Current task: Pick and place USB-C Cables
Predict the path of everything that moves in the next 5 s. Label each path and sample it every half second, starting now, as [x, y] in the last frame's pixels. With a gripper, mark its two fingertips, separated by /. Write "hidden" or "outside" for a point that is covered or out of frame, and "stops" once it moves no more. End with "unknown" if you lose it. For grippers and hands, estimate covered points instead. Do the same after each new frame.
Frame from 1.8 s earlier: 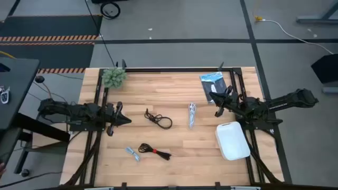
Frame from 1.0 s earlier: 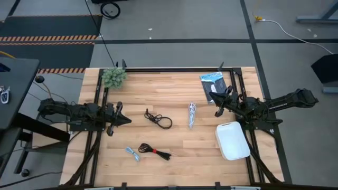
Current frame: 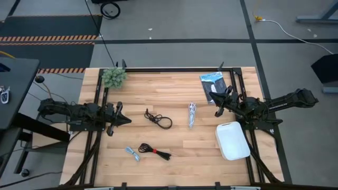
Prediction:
robot's right gripper: [209, 93]/[210, 92] [209, 93]/[210, 92] [209, 93]/[210, 92] [219, 83]/[219, 82] [207, 81]/[207, 81] [193, 100]/[194, 98] [192, 111]/[194, 106] [197, 116]/[193, 110] [196, 114]/[189, 109] [196, 114]/[190, 111] [195, 115]/[191, 113]

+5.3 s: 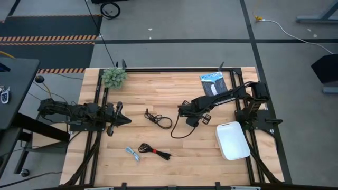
robot's right gripper: [193, 116]/[192, 115] [193, 118]/[191, 117] [203, 130]/[203, 128] [216, 135]/[216, 133] [232, 139]/[233, 137] [234, 140]/[236, 139] [234, 142]/[237, 139] [235, 140]/[239, 137] [201, 146]/[202, 141] [173, 136]/[173, 131] [162, 124]/[163, 119]

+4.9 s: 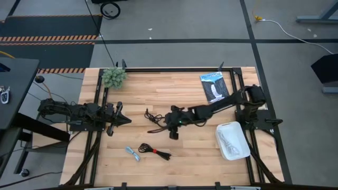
loosely looped black cable: [158, 119] [158, 119] [159, 120] [160, 122] [166, 124] [186, 126] [210, 129] [223, 137] [231, 137] [234, 137] [239, 143]
robot's right gripper: [163, 127]/[163, 122] [163, 118]/[164, 113] [167, 119]/[167, 114] [169, 116]/[169, 116] [176, 118]/[176, 118] [204, 121]/[204, 121] [226, 130]/[226, 130] [238, 141]/[239, 141] [250, 143]/[250, 143] [250, 145]/[251, 144] [246, 145]/[250, 143]

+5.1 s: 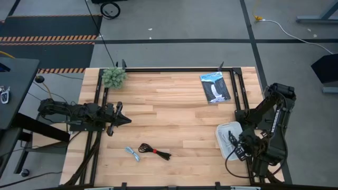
robot's left gripper: [131, 121]/[131, 122] [131, 121]/[131, 122] [131, 121]/[131, 122] [131, 121]/[131, 122] [131, 121]/[131, 122] [129, 117]/[129, 117] [132, 120]/[132, 121] [148, 127]/[147, 127] [161, 138]/[160, 139] [170, 149]/[169, 155] [166, 149]/[165, 157]
robot's right gripper: [245, 145]/[249, 143] [250, 147]/[254, 145] [230, 142]/[232, 139] [207, 131]/[209, 128] [186, 137]/[187, 133] [182, 138]/[182, 134] [182, 138]/[182, 134] [182, 138]/[182, 134] [191, 133]/[191, 129] [196, 134]/[196, 129] [195, 135]/[195, 131]

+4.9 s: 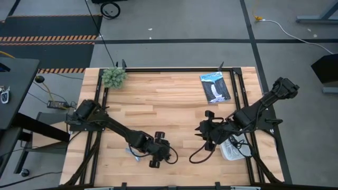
black cable with red tie: [155, 151] [164, 153] [175, 152] [190, 146] [201, 141] [202, 141] hidden hidden hidden [225, 139] [223, 143]
robot's left gripper: [166, 149]/[165, 156] [164, 151]/[163, 156] [183, 152]/[183, 153] [198, 140]/[197, 141] [202, 140]/[202, 141] [203, 142]/[203, 144] [201, 138]/[201, 144] [193, 137]/[194, 144] [190, 149]/[189, 154] stops
robot's right gripper: [195, 135]/[195, 130] [195, 138]/[195, 133] [194, 136]/[194, 131] [201, 144]/[201, 139] [198, 142]/[199, 135] [195, 144]/[195, 136] [194, 138]/[194, 136] [205, 134]/[206, 131] [227, 138]/[229, 135] [237, 142]/[238, 140] [231, 142]/[234, 138]

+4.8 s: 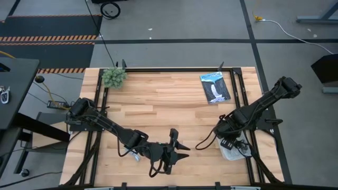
black cable with red tie: [224, 140] [222, 148] [221, 148] [220, 148] [220, 148] [220, 147] [220, 145] [229, 141] hidden hidden hidden
robot's left gripper: [190, 149]/[189, 155] [189, 149]/[188, 155] [188, 148]/[187, 154] [179, 151]/[178, 156] [178, 152]/[177, 158] [178, 152]/[177, 158] [178, 152]/[177, 158] [178, 152]/[177, 158] [178, 152]/[177, 158] [178, 152]/[177, 157] [174, 150]/[173, 156]
robot's right gripper: [232, 143]/[233, 140] [234, 141]/[236, 137] [218, 143]/[220, 139] [214, 149]/[215, 145] [216, 150]/[216, 143] [217, 149]/[217, 143] [218, 146]/[218, 144] [224, 137]/[225, 135] [231, 135]/[232, 133] [230, 139]/[233, 134] [211, 135]/[213, 128]

